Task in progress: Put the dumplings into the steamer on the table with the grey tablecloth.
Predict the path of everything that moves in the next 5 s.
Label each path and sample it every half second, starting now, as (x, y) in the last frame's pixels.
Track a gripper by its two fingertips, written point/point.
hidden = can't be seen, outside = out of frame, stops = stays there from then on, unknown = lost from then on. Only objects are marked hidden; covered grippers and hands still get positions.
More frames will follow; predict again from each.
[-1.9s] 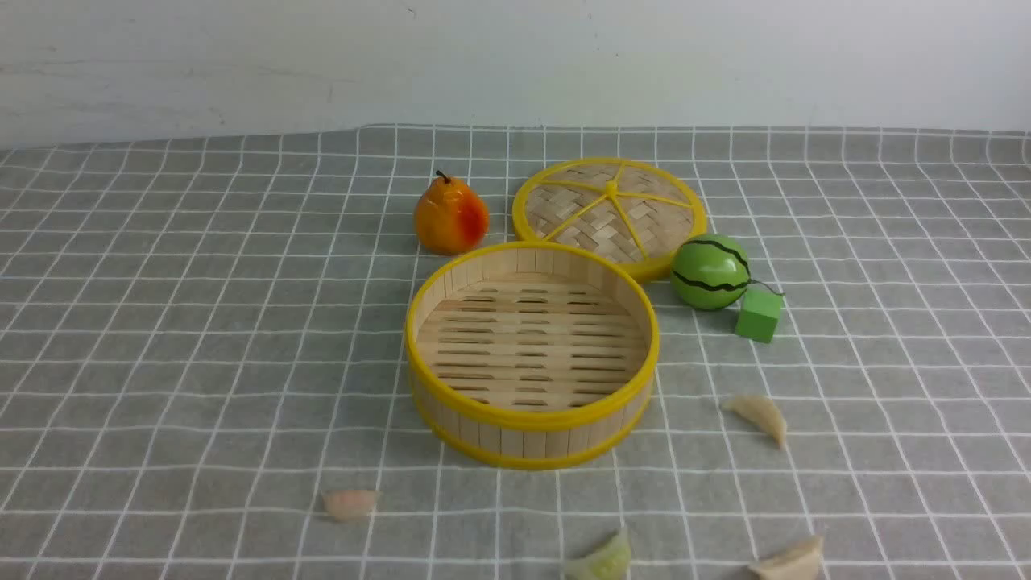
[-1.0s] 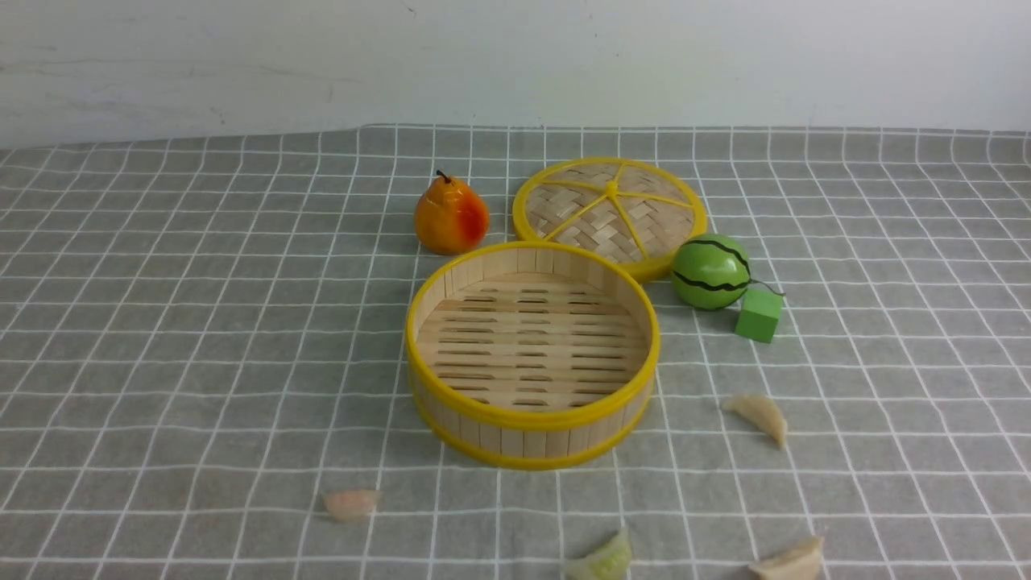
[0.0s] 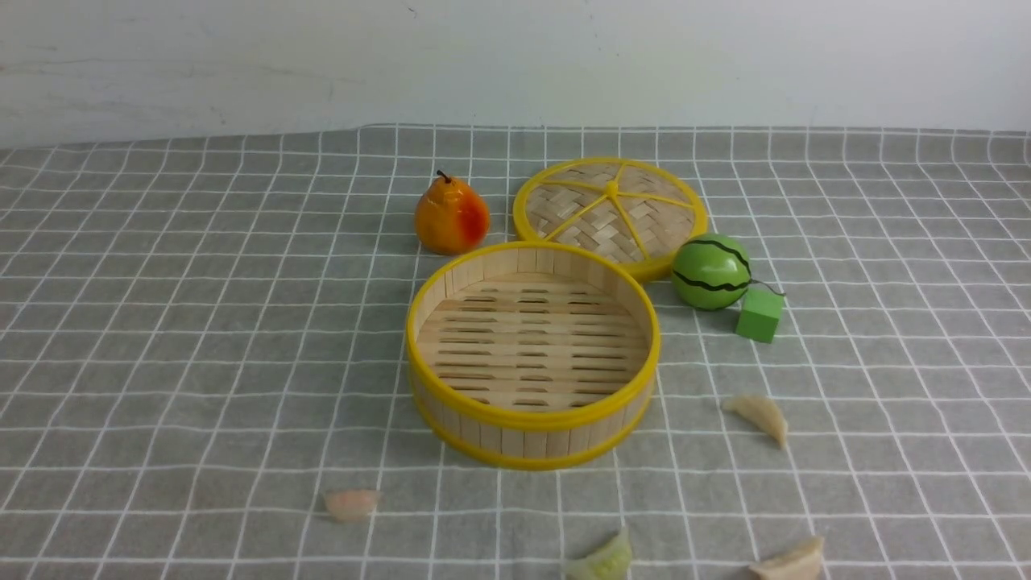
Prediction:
pink dumpling: (350, 504) (350, 504) (350, 504) (350, 504) (350, 504) (348, 503) (344, 501) (340, 499) (473, 381) (554, 324) (559, 327)
robot's left gripper: outside outside outside/(76, 565) (25, 485)/(25, 485) (145, 462)/(145, 462) (313, 447)/(358, 496) (358, 485)/(389, 530) (353, 478)/(368, 492) (517, 284)/(538, 290) (561, 310)/(580, 313) (512, 243)/(583, 252)
robot's right gripper: outside outside outside outside outside outside outside outside outside/(901, 578) outside/(900, 578) (891, 570)/(897, 565)

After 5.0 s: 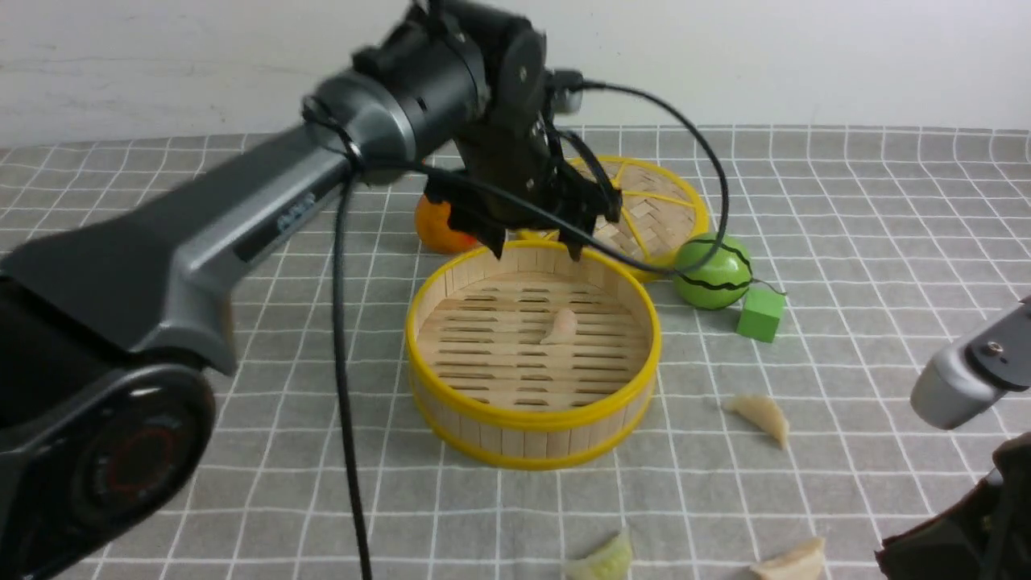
green dumpling: (603, 561) (603, 561) (600, 562) (598, 564) hidden (476, 306) (482, 325) stops
robot's left gripper: (512, 243)/(583, 252) (512, 233)/(598, 258) (580, 507)/(644, 568) (593, 562)/outside (594, 386)/(622, 404) (477, 318)/(501, 323) (467, 328)/(514, 338) (479, 153)/(540, 153) (403, 99)/(404, 99) (179, 464)/(179, 464) outside
robot's right gripper: (891, 570)/(897, 565) (910, 568)/(917, 562) outside outside outside outside/(994, 578) (938, 563)/(952, 549) (870, 525)/(910, 452) (797, 546)/(792, 475) outside/(793, 539) outside/(788, 536)

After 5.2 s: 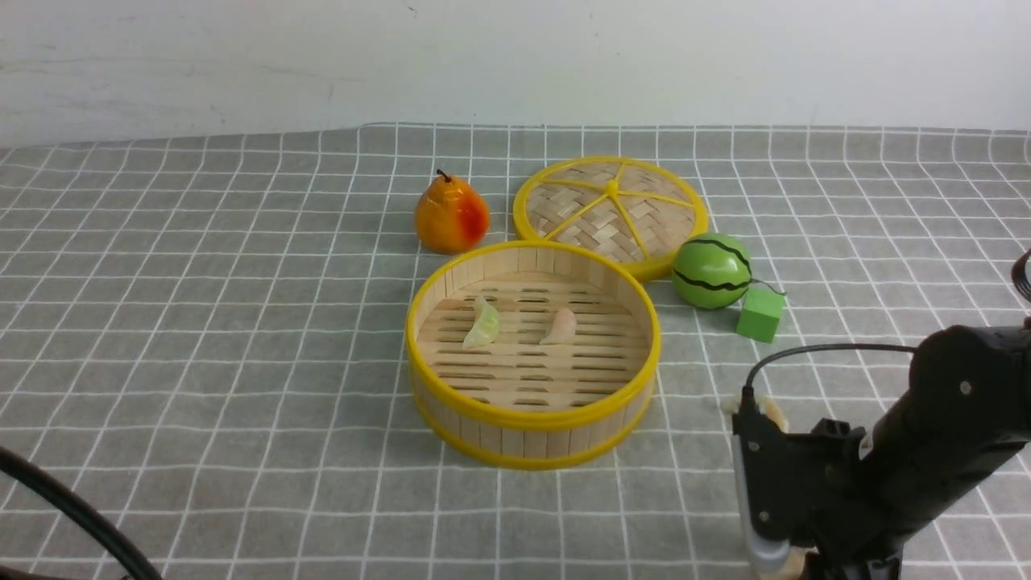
cream dumpling: (791, 562) (775, 562) hidden hidden hidden (514, 366) stops
cream dumpling: (760, 416) (760, 416) (760, 416) (760, 416) (760, 416) (760, 416) (763, 417) (746, 407) (653, 345) (607, 331) (592, 349)
robot's right gripper: outside/(789, 547) outside/(787, 555) (652, 398)/(673, 373) (514, 350)/(542, 332) (502, 387)/(537, 365) (549, 283)/(607, 249) (758, 403)/(811, 379) (740, 423)/(775, 404) (694, 313)/(713, 302) (574, 369)/(592, 358) (566, 336)/(610, 315)

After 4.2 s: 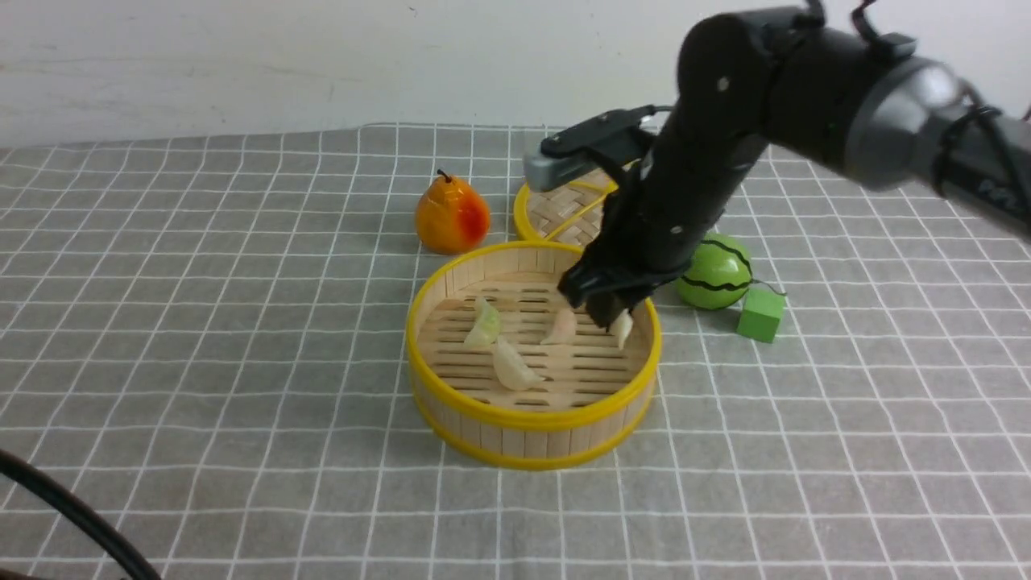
cream dumpling: (615, 321) (601, 338) (587, 356) (575, 371) stops
robot's right gripper: (601, 315)/(620, 304) (568, 379)/(600, 361) (596, 274)/(629, 259) (684, 213)/(684, 213) (856, 293)/(857, 293) (875, 376)/(876, 375) outside outside outside outside outside

